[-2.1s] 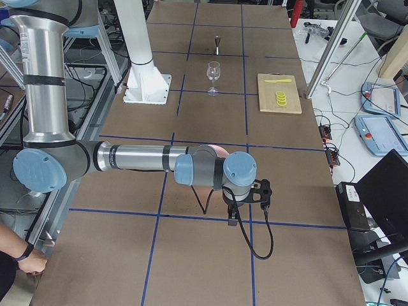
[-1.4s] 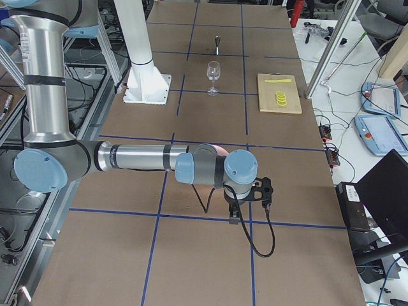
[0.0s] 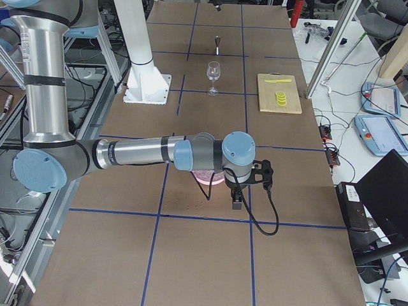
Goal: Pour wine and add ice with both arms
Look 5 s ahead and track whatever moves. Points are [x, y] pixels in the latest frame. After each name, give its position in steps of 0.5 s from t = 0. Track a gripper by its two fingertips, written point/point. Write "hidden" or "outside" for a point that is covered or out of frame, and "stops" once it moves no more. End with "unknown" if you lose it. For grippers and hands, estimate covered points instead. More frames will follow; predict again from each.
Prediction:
steel jigger: [217, 45] [217, 45] [217, 45] [217, 45] [217, 45] [217, 45] [217, 45] [217, 45] [218, 44] [220, 41] [223, 37]
robot's left gripper: [219, 6]/[219, 11] [211, 21]/[211, 26] [208, 31]/[209, 37] [211, 37]/[212, 43] [213, 44]/[214, 51] [214, 44]/[215, 51] [217, 43]/[218, 49] [218, 43]/[219, 49] [219, 44]/[220, 47] [222, 41]/[223, 43] [226, 38]/[227, 39]
robot's right gripper: [235, 180]/[236, 203] [237, 176]/[237, 199] [238, 167]/[238, 190] [238, 154]/[235, 175] [235, 139]/[231, 159] [233, 133]/[229, 153] [232, 132]/[228, 150] stops

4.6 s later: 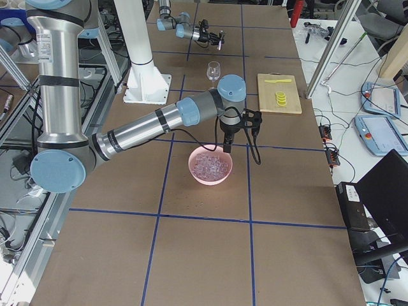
steel jigger: [221, 40] [223, 37] [226, 33] [228, 30] [226, 34] [223, 37] [219, 40] [217, 42] stops
robot's left gripper: [223, 41]/[223, 42] [227, 38]/[227, 40] [231, 37]/[231, 39] [232, 32]/[232, 33] [231, 35]/[230, 36] [227, 41]/[226, 43] [222, 45]/[220, 48] stops
robot's right gripper: [231, 132]/[228, 151] [230, 131]/[226, 150] [229, 132]/[225, 151] [226, 140]/[224, 158] [220, 144]/[218, 162] [219, 146]/[216, 164] stops

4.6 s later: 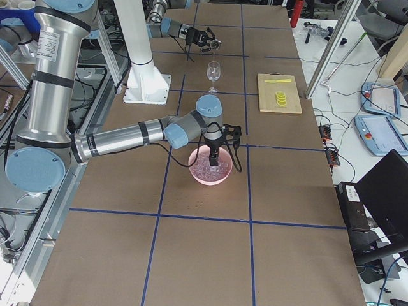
steel jigger: [215, 45] [215, 45] [215, 45] [214, 45] [214, 45] [215, 44] [215, 42] [217, 37] [218, 32] [219, 28] [219, 23]
robot's left gripper: [221, 44]/[220, 48] [221, 45]/[219, 48] [220, 45]/[219, 49] [220, 44]/[219, 47] [220, 44]/[219, 47] [220, 43]/[219, 47] [220, 43]/[219, 47] [221, 39]/[221, 43] [222, 32]/[221, 35] [223, 25]/[222, 28] [223, 22]/[222, 25]
robot's right gripper: [218, 147]/[216, 165] [218, 147]/[216, 164] [218, 147]/[216, 164] [218, 147]/[216, 164] [219, 146]/[216, 164] [219, 146]/[216, 163] [219, 145]/[217, 163] [219, 148]/[216, 165] [218, 153]/[216, 170] [217, 156]/[214, 173] [215, 160]/[213, 174]

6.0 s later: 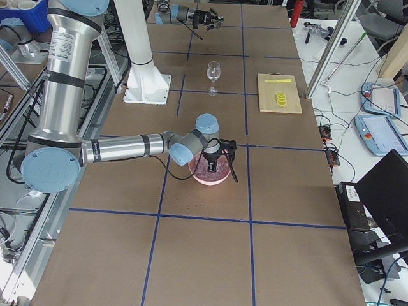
steel jigger: [219, 22] [219, 22] [218, 24] [217, 28] [217, 32] [218, 36] [218, 39] stops
clear ice cube: [212, 171] [215, 166] [217, 161] [217, 158] stops
robot's left gripper: [223, 21]/[222, 24] [223, 21]/[222, 24] [222, 25]/[221, 28] [220, 30]/[219, 32] [219, 32]/[219, 34] [220, 37]/[219, 39] [221, 40]/[220, 42] stops
robot's right gripper: [215, 166]/[214, 171] [219, 160]/[218, 165] [220, 155]/[220, 160] [221, 152]/[220, 157] stops

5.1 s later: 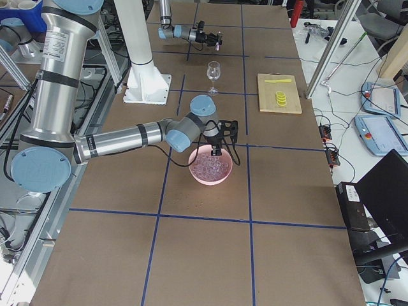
clear ice cube: [216, 156] [216, 156] [216, 156] [216, 156] [216, 156] [216, 151] [215, 146] [215, 135] [215, 112] [215, 90] [214, 79]
robot's left gripper: [221, 42]/[221, 44] [221, 42]/[221, 44] [221, 43]/[220, 45] [221, 43]/[220, 46] [221, 42]/[220, 47] [220, 40]/[218, 48] [218, 37]/[216, 45] [215, 42]/[211, 49] [209, 40]/[205, 46] [201, 37]/[196, 41] [197, 35]/[191, 38]
robot's right gripper: [220, 149]/[220, 154] [220, 149]/[220, 154] [220, 149]/[220, 154] [220, 149]/[220, 154] [220, 149]/[220, 154] [220, 149]/[220, 154] [220, 147]/[220, 152] [217, 128]/[216, 133] [218, 102]/[217, 107] [218, 81]/[218, 86] [218, 65]/[218, 70]

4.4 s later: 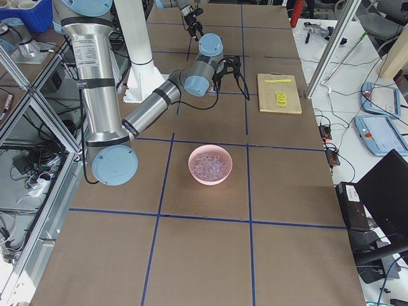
clear ice cube: [215, 91] [214, 80] [213, 72] [213, 69] [213, 67] [214, 66] [214, 70] [214, 74] stops
robot's left gripper: [202, 37]/[197, 41] [197, 35]/[191, 39] [199, 29]/[194, 32] [201, 28]/[196, 31] [202, 27]/[197, 30] [203, 27]/[198, 30] [215, 23]/[210, 27] [232, 15]/[227, 20] [247, 5]/[244, 11] outside/[246, 2] outside/[237, 2]
robot's right gripper: [218, 83]/[218, 88] [218, 66]/[218, 71] [214, 60]/[215, 65] [213, 59]/[213, 63] [214, 58]/[215, 63] [215, 51]/[215, 64] [219, 48]/[219, 63] [234, 53]/[234, 69] [248, 75]/[249, 90] [254, 114]/[259, 129] [256, 148]/[261, 167]

